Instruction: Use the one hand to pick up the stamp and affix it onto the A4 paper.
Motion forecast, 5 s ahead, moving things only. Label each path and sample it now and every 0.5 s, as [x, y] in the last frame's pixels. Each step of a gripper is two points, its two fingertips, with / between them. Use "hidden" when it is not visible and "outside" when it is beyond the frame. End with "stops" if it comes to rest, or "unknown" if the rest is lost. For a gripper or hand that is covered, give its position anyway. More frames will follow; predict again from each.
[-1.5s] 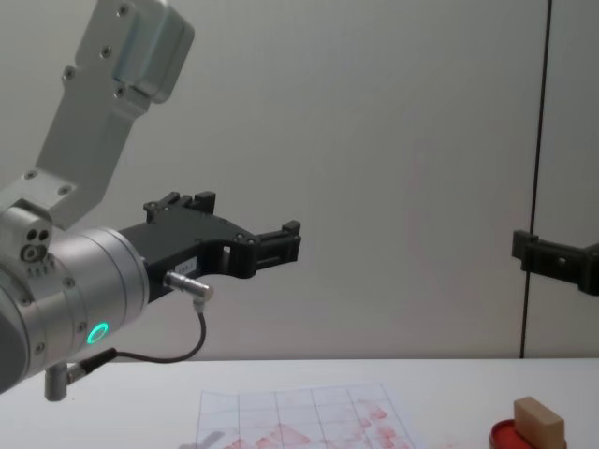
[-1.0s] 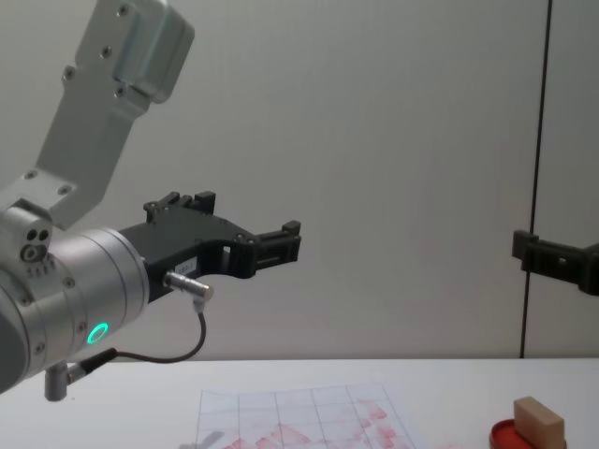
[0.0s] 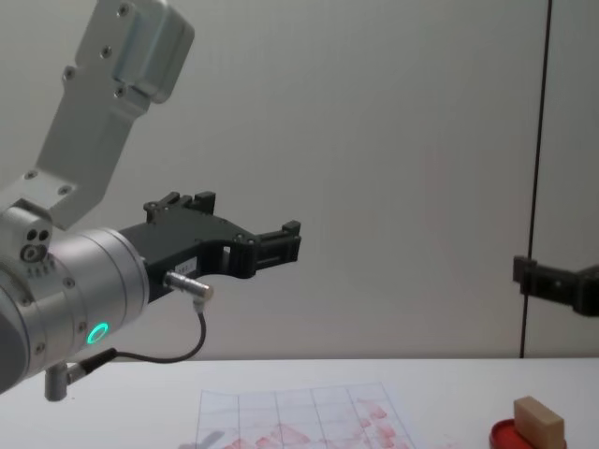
wooden block stamp: [539, 426] [539, 426] [539, 426] [539, 426] [536, 426] [527, 424] [533, 411] [527, 417] [520, 434] [519, 436] [509, 381]
round red ink pad: [528, 439] [528, 439] [528, 439] [528, 439] [526, 439] [518, 441] [518, 441] [517, 441] [516, 442] [515, 443] [511, 436]
robot's right gripper: [518, 262]/outside [497, 324]/[577, 309] [479, 375]/[555, 355] [479, 406]/[552, 384] [492, 418]/[535, 404] [507, 410]/[524, 404] [513, 392]/[530, 387] [505, 401]/[522, 397] [501, 420]/[518, 416] [500, 423]/[517, 420] [490, 359]/[507, 355]

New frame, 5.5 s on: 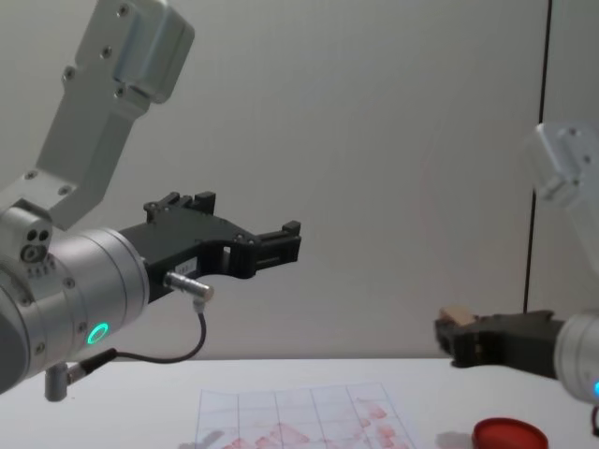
wooden block stamp: [462, 335] [411, 388] [391, 434] [386, 447] [383, 447] [389, 432] [413, 349] [448, 286] [512, 315] [524, 365] [521, 384]
robot's right gripper: [442, 318]/[459, 313] [392, 372]/[409, 366] [372, 417]/[388, 411] [367, 438]/[383, 432] outside/[381, 447] [366, 440]/[382, 434] [369, 341]/[386, 337] [433, 261]/[451, 257] [498, 299]/[516, 296] [505, 356]/[523, 353] [495, 391]/[522, 385]

